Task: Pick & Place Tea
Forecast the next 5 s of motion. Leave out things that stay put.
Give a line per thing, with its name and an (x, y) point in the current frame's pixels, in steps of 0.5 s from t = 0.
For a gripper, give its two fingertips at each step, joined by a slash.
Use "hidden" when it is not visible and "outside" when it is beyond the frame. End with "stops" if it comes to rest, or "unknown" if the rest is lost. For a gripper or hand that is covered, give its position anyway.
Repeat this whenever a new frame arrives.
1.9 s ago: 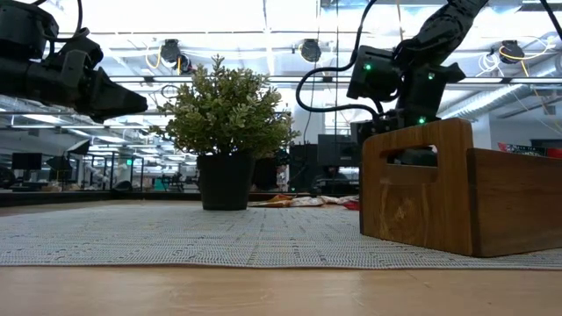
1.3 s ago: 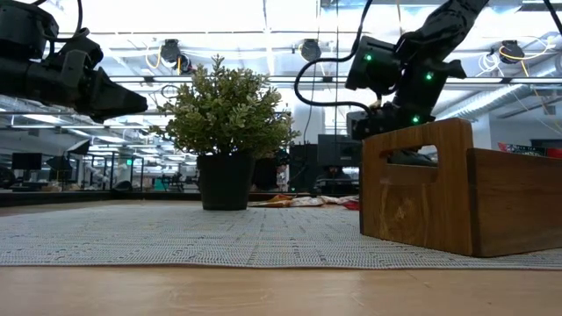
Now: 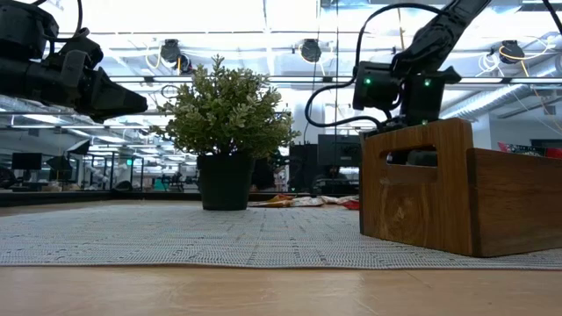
robot's right gripper: (405, 204)/(400, 201) (404, 205)/(404, 205) (402, 193)/(402, 193) (389, 127)/(389, 127) (395, 110)/(395, 110) (397, 145)/(396, 147) (383, 181)/(381, 181) (387, 204)/(383, 205) (398, 204)/(392, 206) (402, 204)/(398, 206) (400, 205)/(399, 205)

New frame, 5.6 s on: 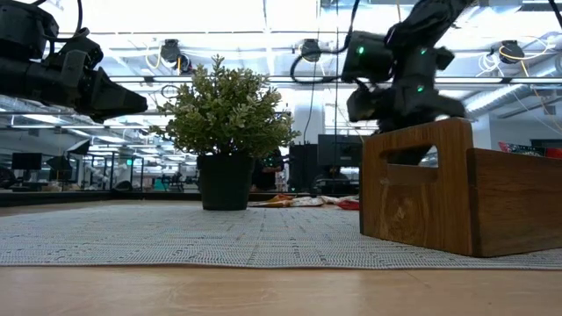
robot's right gripper: (397, 185)/(394, 186) (415, 208)/(395, 202) (425, 204)/(406, 202) (429, 205)/(411, 204) (434, 215)/(415, 212) (432, 216)/(420, 214) (405, 213)/(405, 213) (372, 200)/(371, 199) (373, 204)/(363, 194) (365, 202)/(358, 193) (357, 206)/(352, 198)

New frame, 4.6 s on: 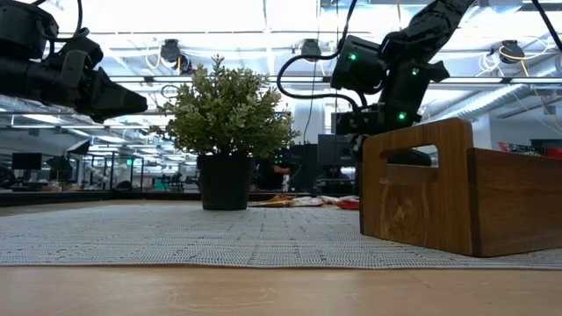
red tea packet: (355, 205) (355, 205) (355, 205) (350, 204) (386, 123) (503, 105) (537, 152) (546, 160) (546, 158) (546, 157) hidden
robot's right gripper: (364, 202)/(356, 194) (358, 211)/(352, 203) (361, 213)/(359, 209) (357, 202)/(357, 201) (393, 121)/(393, 121) (512, 104)/(511, 104) (560, 156)/(558, 155) outside outside (555, 116)/(552, 116) outside

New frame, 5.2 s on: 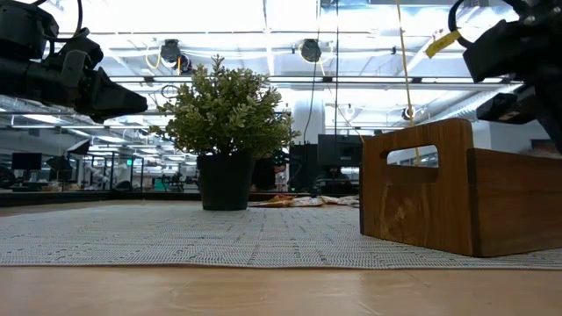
red and black tea packet: hidden (540, 155) hidden hidden (490, 158) hidden hidden hidden (522, 157) stops
robot's right gripper: outside outside outside outside (533, 201)/(533, 201) (557, 204)/(557, 204) (543, 178)/(543, 178) (531, 162)/(531, 162) (500, 133)/(500, 133) (441, 90)/(441, 90) (377, 90)/(377, 90)

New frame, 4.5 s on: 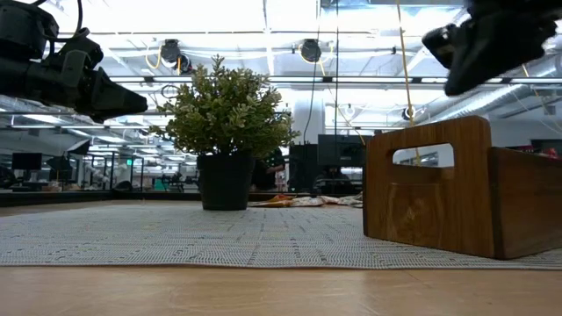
robot's right gripper: (445, 93)/(445, 93) (378, 87)/(378, 87) (382, 130)/(382, 130) (405, 179)/(403, 173) (410, 202)/(407, 194) (409, 205)/(407, 199) (409, 203)/(409, 203) (405, 203)/(405, 203) (388, 170)/(388, 170) (374, 172)/(379, 173) (371, 187)/(381, 190)

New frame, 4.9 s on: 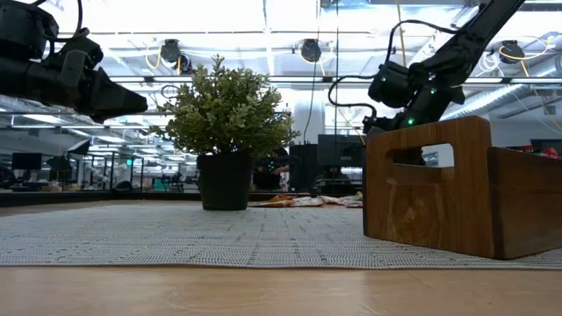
red tea packet: (360, 205) (360, 205) (360, 205) (360, 205) (362, 204) (362, 192) (379, 141) (430, 81) (496, 90) (529, 111) (531, 131)
robot's right gripper: (370, 185)/(380, 188) (375, 189)/(386, 192) (361, 176)/(368, 180) (373, 176)/(372, 173) (377, 207)/(375, 204) (377, 206)/(377, 206) (367, 133)/(367, 133) (457, 87)/(457, 87) (530, 83)/(530, 83) (536, 114)/(536, 114) (542, 145)/(542, 146)

